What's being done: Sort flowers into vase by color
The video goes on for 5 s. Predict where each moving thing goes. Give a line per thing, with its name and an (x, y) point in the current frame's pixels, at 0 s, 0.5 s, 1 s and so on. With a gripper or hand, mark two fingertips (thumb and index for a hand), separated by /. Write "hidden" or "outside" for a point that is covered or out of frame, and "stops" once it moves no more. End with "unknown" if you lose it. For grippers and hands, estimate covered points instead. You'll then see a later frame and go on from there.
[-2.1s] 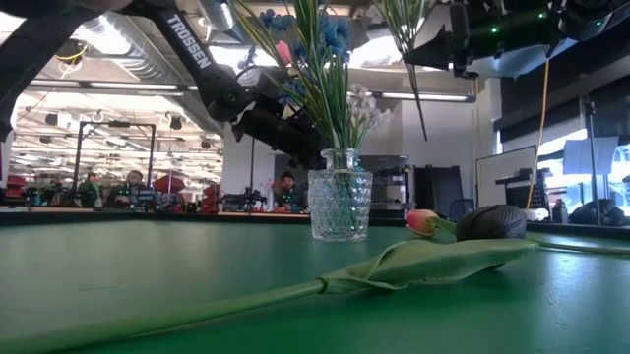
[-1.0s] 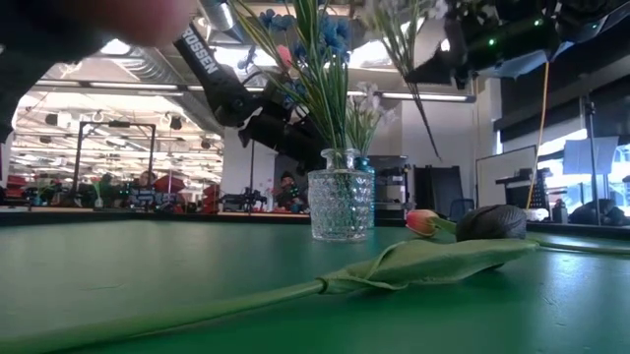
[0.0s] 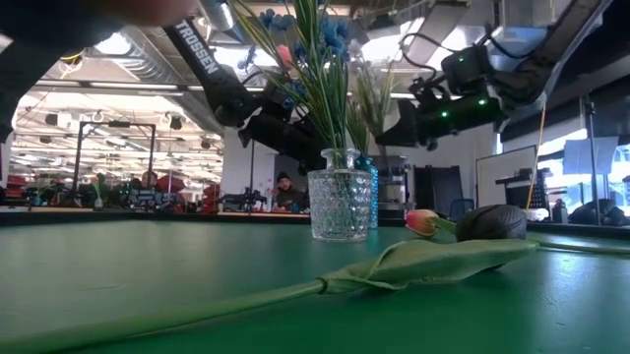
white flower sprig: (377, 123) (368, 127) (364, 130) (366, 116) (376, 90) (375, 90) (375, 90) (381, 89) (399, 87) (424, 75) (425, 122)
human hand: (179, 6)/(98, 28) (157, 8)/(86, 25) outside outside outside outside outside outside outside outside outside
robot's left gripper: (352, 172)/(360, 167) (352, 173)/(360, 168) (353, 175)/(361, 171) (352, 176)/(360, 173) (356, 169)/(365, 165) (356, 163)/(368, 160) (356, 163)/(368, 159) (354, 181)/(360, 179) (350, 178)/(356, 176) (333, 156)/(339, 154) (334, 150)/(340, 148)
robot's right gripper: (377, 140)/(377, 140) (366, 145)/(366, 145) (365, 147)/(365, 147) (367, 132)/(367, 132) (377, 110)/(377, 110) (375, 107)/(375, 107) (373, 106)/(373, 106) (373, 107)/(373, 107) (400, 106)/(400, 106) (421, 95)/(421, 95) (427, 139)/(427, 139)

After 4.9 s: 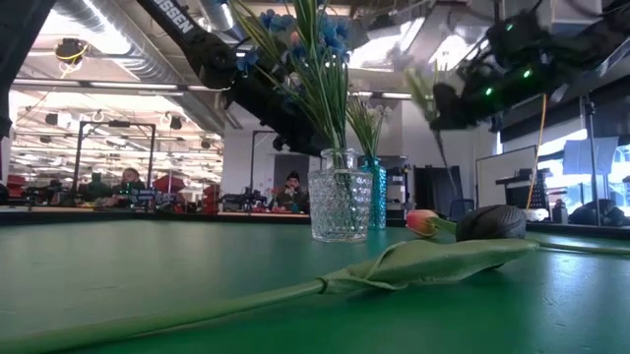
white flower sprig: (431, 113) (399, 159) (381, 157) (372, 159) (368, 161) (364, 159) (366, 157) (381, 141) (384, 111) (375, 79) (365, 47)
blue glass vase: (370, 193) (370, 193) (370, 193) (363, 193) (360, 193) (355, 193) (349, 193) stops
robot's left gripper: (331, 155)/(337, 153) (331, 152)/(338, 148) (338, 164)/(349, 159) (346, 160)/(358, 154) (347, 159)/(358, 154) (356, 167)/(369, 161) (355, 169)/(366, 165) (353, 177)/(361, 175) (350, 173)/(355, 170) (356, 169)/(360, 165) (357, 169)/(360, 165)
robot's right gripper: (431, 126)/(431, 126) (397, 172)/(397, 172) (370, 179)/(370, 179) (364, 176)/(364, 176) (359, 174)/(359, 174) (353, 169)/(353, 169) (351, 172)/(351, 172) (379, 159)/(379, 159) (391, 61)/(391, 61) (384, 33)/(384, 33) (361, 59)/(361, 59)

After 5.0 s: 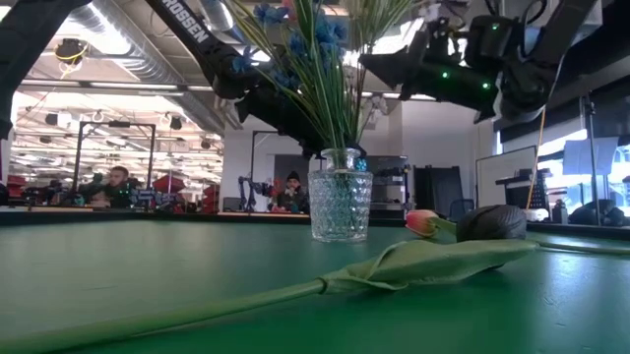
white flower sprig: (365, 47) (364, 73) (362, 98) (362, 105) stops
pink tulip: (492, 234) (492, 234) (492, 234) (492, 234) (492, 234) (492, 234) (492, 234) (472, 232) (468, 206) (444, 69) (429, 15)
robot's right gripper: (361, 59)/(361, 59) (349, 101)/(349, 101) (357, 133)/(357, 133) (360, 154)/(360, 154) (381, 144)/(384, 148) (430, 150)/(427, 160) (520, 205)/(511, 214) (521, 258)/(517, 255) (502, 238)/(502, 238) (448, 90)/(448, 90) outside

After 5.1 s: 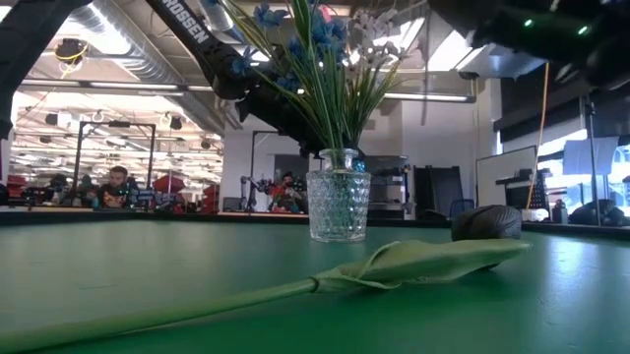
blue glass vase: (348, 190) (348, 190) (348, 190) (348, 190) (351, 190) (352, 189) (353, 189) (358, 188) (359, 187) (359, 187) (363, 183)
pink tulip: (426, 8) (370, 14) (359, 32) (359, 35) (350, 40) (377, 25) (410, 8) (421, 9) (387, 9) (373, 16) (363, 14)
robot's left gripper: (354, 169)/(359, 166) (356, 167)/(360, 165) (355, 170)/(359, 167) (355, 170)/(359, 167) (360, 166)/(363, 162) (361, 165)/(364, 162) (360, 164)/(363, 161) (369, 154)/(371, 150) (371, 151)/(373, 148) (372, 150)/(373, 146) (373, 145)/(375, 141)
robot's right gripper: (428, 0)/(428, 0) (362, 30)/(362, 30) (357, 48)/(357, 48) (357, 41)/(357, 41) (347, 54)/(347, 54) (360, 22)/(360, 22) outside outside (382, 8)/(382, 8) (366, 33)/(366, 33) (362, 7)/(362, 7)

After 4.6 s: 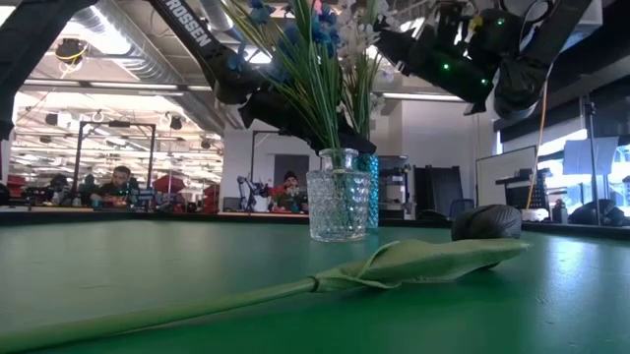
white flower sprig: (358, 102) (362, 104) (362, 105) (359, 105) (357, 105) (357, 105) (357, 105) (358, 105) (358, 105) (352, 105) (342, 105)
blue glass vase: (359, 187) (364, 183) (364, 182) (361, 185) (358, 187) (358, 187) (358, 187) (359, 187) (359, 187) (353, 188) (341, 188)
pink tulip: (370, 18) (362, 13) (358, 12) (358, 12) (358, 12) (358, 11) (358, 10) (358, 11) (355, 16) stops
robot's left gripper: (372, 150)/(373, 146) (374, 145)/(376, 141) (374, 148)/(376, 144) (371, 154)/(372, 151) (369, 158)/(370, 154) (368, 159)/(370, 155) (368, 160)/(370, 156) (368, 160)/(370, 156) (370, 160)/(372, 156) (356, 163)/(362, 159) (343, 163)/(350, 159)
robot's right gripper: (366, 33)/(366, 33) (361, 5)/(361, 5) (357, 24)/(357, 24) (354, 29)/(354, 29) (357, 21)/(357, 21) (357, 22)/(357, 22) (355, 24)/(355, 24) (357, 20)/(357, 20) (352, 29)/(352, 29) stops

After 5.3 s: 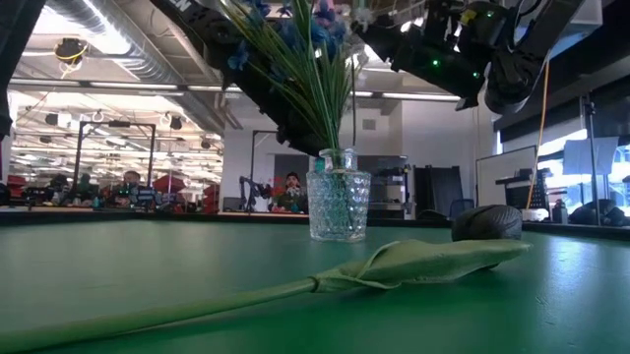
white flower sprig: (337, 105) (327, 105) (320, 105) (315, 105) (300, 104) (293, 104) stops
blue glass vase: (334, 188) (322, 188) (315, 188) (311, 188) (294, 188) (286, 188) stops
robot's left gripper: (330, 160)/(339, 157) (315, 162)/(324, 159) (307, 149)/(316, 146) (295, 132)/(303, 129) (270, 109)/(278, 106) (247, 118)/(254, 117) (211, 111)/(218, 113) (197, 71)/(207, 76) outside outside outside
robot's right gripper: (354, 28)/(354, 28) (353, 30)/(353, 30) (356, 25)/(356, 25) (362, 20)/(362, 20) (362, 21)/(362, 21) (361, 25)/(361, 25) (361, 26)/(361, 26) (364, 13)/(364, 13) outside outside outside

